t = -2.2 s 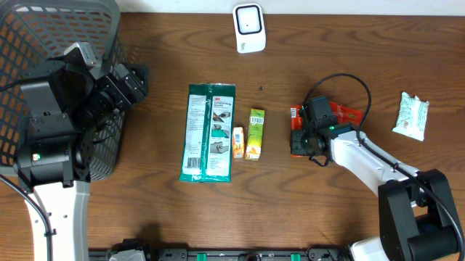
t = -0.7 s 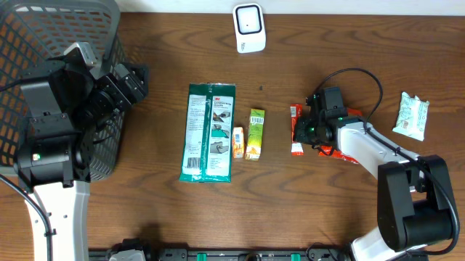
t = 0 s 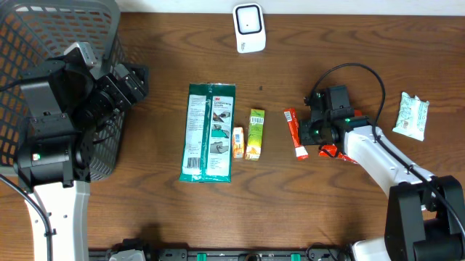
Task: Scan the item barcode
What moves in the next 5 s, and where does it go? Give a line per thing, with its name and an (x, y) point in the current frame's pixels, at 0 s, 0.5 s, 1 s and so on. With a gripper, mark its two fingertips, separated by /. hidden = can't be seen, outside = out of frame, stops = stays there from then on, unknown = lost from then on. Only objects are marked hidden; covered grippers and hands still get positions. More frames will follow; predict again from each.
red stick sachet: (296, 133) (296, 133) (296, 133) (296, 133) hidden (308, 125) (305, 126) hidden (304, 129) stops
robot's right gripper: (300, 132)/(305, 132) (298, 137)/(306, 136) (297, 141)/(299, 140) (303, 138)/(303, 138) (313, 129)/(313, 129) (311, 135)/(311, 135) (303, 136)/(312, 132) (288, 135)/(299, 131) (302, 135)/(312, 134) (301, 140)/(309, 139) (305, 140)/(305, 140)

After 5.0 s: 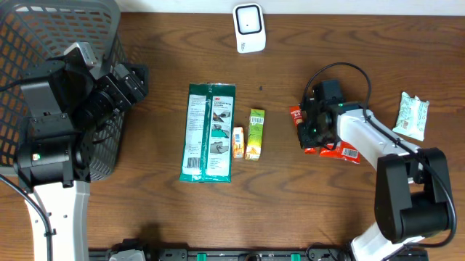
red stick sachet: (303, 130) (315, 84) (299, 30) (268, 32) (252, 32) (259, 31) (289, 28) (342, 44) (364, 82) (373, 100) (381, 117)
robot's right gripper: (305, 140)/(305, 140) (317, 98)/(317, 98) (299, 45)/(299, 45) (260, 33)/(260, 33) (253, 43)/(253, 43) (257, 44)/(257, 44) (287, 29)/(287, 29) (349, 55)/(349, 55) (378, 106)/(378, 106) (388, 134)/(393, 136) (384, 125)/(416, 134)

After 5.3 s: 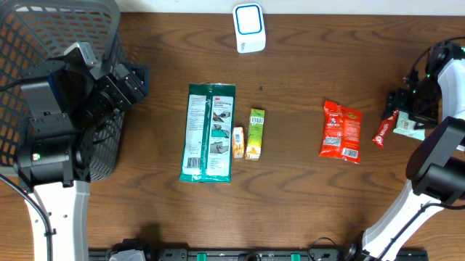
red candy bag: (341, 132) (341, 132) (341, 132) (337, 133) (330, 134) (303, 135) (299, 135) (297, 135) (296, 136) (294, 137) (319, 131)
robot's left gripper: (118, 68)/(148, 55) (118, 68)/(148, 55) (118, 68)/(148, 55) (118, 68)/(148, 55) (118, 68)/(148, 55) (118, 68)/(148, 55) (118, 69)/(148, 55) (168, 99)/(181, 94) (186, 113)/(205, 109) (184, 113)/(208, 109) (197, 109)/(221, 107)
robot's right gripper: (383, 119)/(413, 129) (377, 127)/(377, 127) (382, 132)/(384, 132) (370, 129)/(372, 130) (345, 138)/(348, 139) (320, 131)/(331, 136) (326, 129)/(335, 135) (297, 118)/(304, 119) (277, 123)/(297, 116) (279, 134)/(306, 123) (306, 124)/(337, 124)

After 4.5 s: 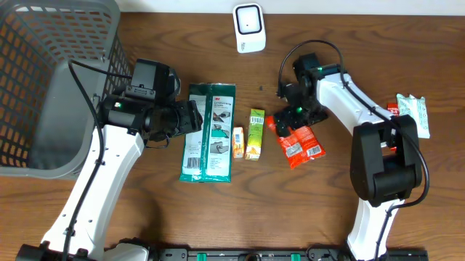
red candy bag: (294, 137) (319, 131) (319, 131) (319, 131) (314, 132) (311, 132) (310, 129) (310, 126) stops
robot's left gripper: (184, 113)/(208, 109) (197, 109)/(221, 107) (253, 111)/(255, 112) (304, 129)/(305, 129) (303, 141)/(304, 142) (302, 142)/(303, 142) (298, 136)/(302, 138) (297, 130)/(301, 132) stops
robot's right gripper: (279, 134)/(306, 123) (306, 124)/(337, 124) (320, 121)/(346, 130) (318, 131)/(339, 140) (312, 133)/(328, 141) (307, 133)/(317, 140) (306, 141)/(317, 148) (311, 124)/(325, 138) (325, 114)/(338, 127) (316, 119)/(327, 127) (309, 128)/(315, 132)

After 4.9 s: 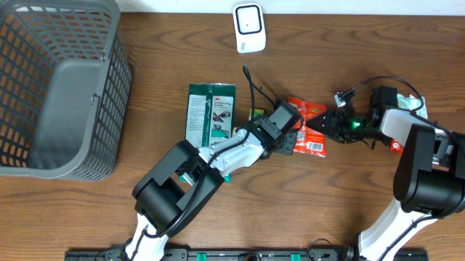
red candy bag: (307, 127) (305, 129) (306, 130) (311, 129) (309, 125) (307, 100) (310, 62) (287, 58) (280, 58) (280, 57) (274, 66)
robot's left gripper: (295, 132)/(299, 134) (295, 133)/(299, 134) (295, 132)/(299, 134) (304, 110)/(311, 113) (242, 93)/(253, 96) (163, 90)/(184, 87) (129, 84)/(149, 77) (113, 97)/(148, 83) (113, 97)/(148, 83) (113, 97)/(148, 83) (111, 85)/(146, 72)
robot's right gripper: (308, 125)/(316, 131) (308, 131)/(312, 133) (309, 133)/(311, 134) (316, 130)/(316, 130) (313, 127)/(313, 127) (312, 107)/(312, 107) (311, 63)/(311, 63) (290, 64)/(290, 64) (283, 64)/(283, 64) (282, 64)/(282, 64) (279, 71)/(279, 71)

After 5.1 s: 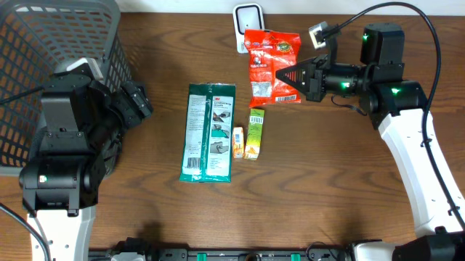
red candy bag: (273, 68) (266, 71) (265, 68) (257, 70) (249, 72) (248, 76) (247, 72) (246, 69) (246, 69) (243, 68) (248, 49)
robot's left gripper: (111, 85)/(146, 72) (199, 82)/(224, 89) (246, 80)/(260, 99) (251, 76)/(265, 96) (251, 76)/(265, 94) (252, 72)/(264, 87) (251, 73)/(263, 87) (254, 70)/(262, 81) (256, 72)/(259, 76) (256, 70)/(259, 75) (243, 38)/(249, 42)
robot's right gripper: (278, 72)/(278, 72) (273, 75)/(273, 75) (273, 72)/(273, 72) (261, 80)/(261, 80) (256, 79)/(256, 79) (256, 81)/(256, 81) (256, 78)/(256, 78) (255, 76)/(255, 76) (255, 75)/(255, 75) (283, 63)/(286, 60) (310, 105)/(331, 112)

